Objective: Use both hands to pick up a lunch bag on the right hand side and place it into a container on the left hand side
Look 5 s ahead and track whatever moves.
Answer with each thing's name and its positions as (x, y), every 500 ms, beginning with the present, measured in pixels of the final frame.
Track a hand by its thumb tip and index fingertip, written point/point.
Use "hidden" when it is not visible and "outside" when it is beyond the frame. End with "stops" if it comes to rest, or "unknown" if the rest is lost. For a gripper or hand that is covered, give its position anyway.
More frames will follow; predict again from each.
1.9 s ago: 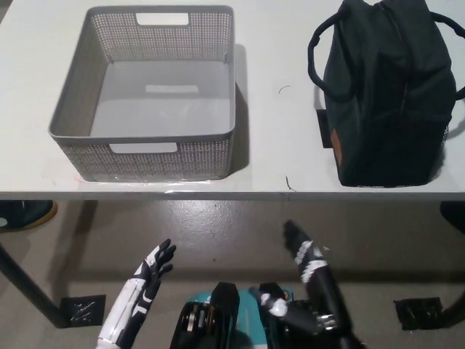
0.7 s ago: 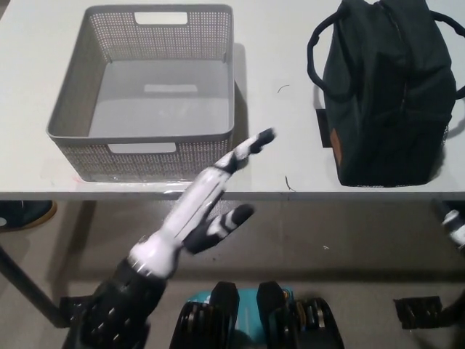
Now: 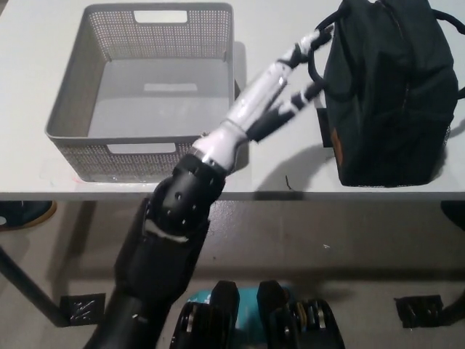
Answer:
dark green lunch bag: (389, 92) (389, 92) (389, 92) (389, 92) (390, 91) (384, 89) (371, 88) (371, 93) (390, 95) (397, 65) (366, 22)
left robot hand: (320, 85)/(331, 31) (272, 4)/(282, 0) (302, 13)/(318, 18) (309, 27)/(322, 39) (316, 34)/(326, 50) (323, 32)/(329, 49) (333, 37)/(336, 52) (352, 46)/(353, 59) (374, 43)/(373, 59) (383, 13)/(379, 31) outside
right robot hand: outside outside outside outside outside (447, 47)/(451, 62) (426, 47)/(427, 60) (428, 52)/(425, 64) (452, 47)/(443, 55) (460, 13)/(453, 25) outside

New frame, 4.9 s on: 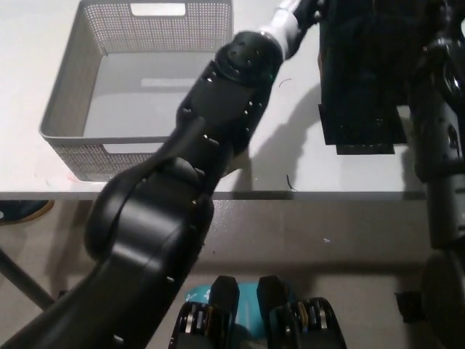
dark green lunch bag: (374, 25) (333, 10) (266, 1) (178, 0) (142, 15) (150, 45) (158, 65) (158, 67) (160, 68) (161, 70) (166, 71)
left robot hand: outside outside outside outside outside outside (98, 0)/(94, 0) outside outside (144, 185)/(153, 136) (128, 288)/(153, 233)
right robot hand: outside outside outside outside outside outside (173, 26)/(222, 0) outside (278, 53)/(322, 22) (300, 190)/(349, 119) (320, 305)/(364, 238)

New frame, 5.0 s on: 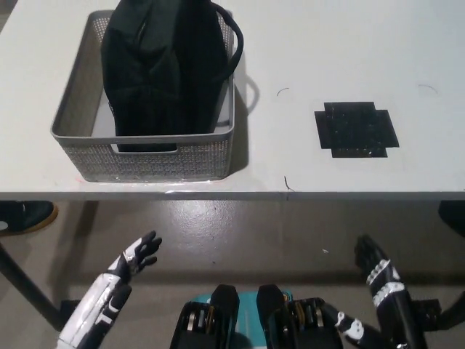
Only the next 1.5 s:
left robot hand: (128, 288)/(153, 233) (148, 287)/(170, 256) (157, 289)/(176, 264) (158, 289)/(177, 265)
right robot hand: (320, 305)/(364, 238) (304, 308)/(332, 253) (300, 305)/(323, 252) (300, 303)/(322, 250)

